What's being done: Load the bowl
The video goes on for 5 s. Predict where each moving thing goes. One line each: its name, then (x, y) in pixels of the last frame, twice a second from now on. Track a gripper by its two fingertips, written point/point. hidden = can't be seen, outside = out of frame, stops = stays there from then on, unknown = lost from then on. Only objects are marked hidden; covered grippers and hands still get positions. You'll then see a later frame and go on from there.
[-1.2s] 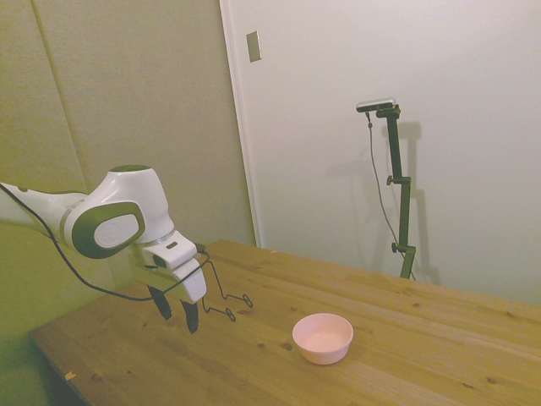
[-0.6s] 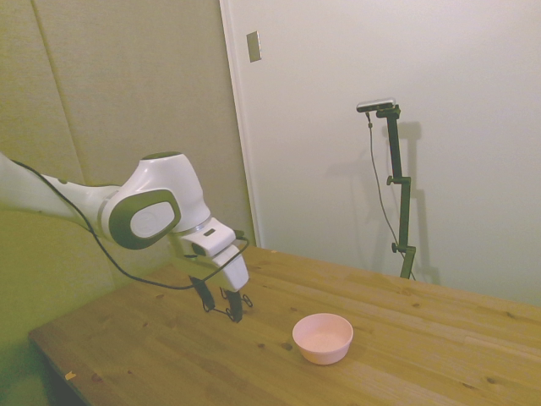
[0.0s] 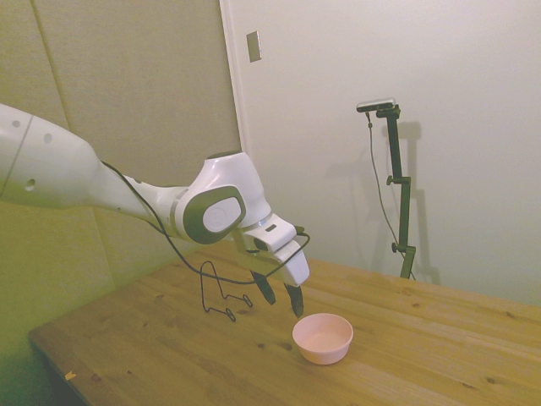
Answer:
pink bowl: (323, 338) (323, 338) (323, 338) (323, 339) (321, 335) (317, 328) (252, 270) (235, 268) (227, 273) (225, 281) (222, 287)
gripper: (297, 310)/(273, 299) (311, 326)/(288, 314) (321, 336)/(298, 323) (315, 334)/(302, 326) (309, 331)/(305, 328) (295, 307)/(295, 307) (239, 259)/(239, 259) (221, 251)/(221, 251) (210, 255)/(210, 255) (211, 263)/(211, 263) (209, 270)/(209, 270)

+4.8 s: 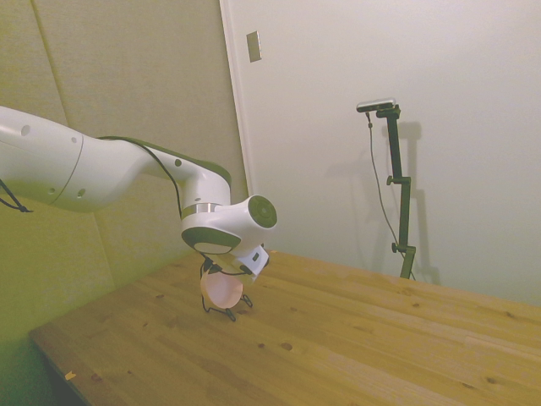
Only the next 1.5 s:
gripper: (209, 269)/(209, 269) (209, 270)/(209, 270) (210, 270)/(209, 269) (221, 268)/(211, 261)

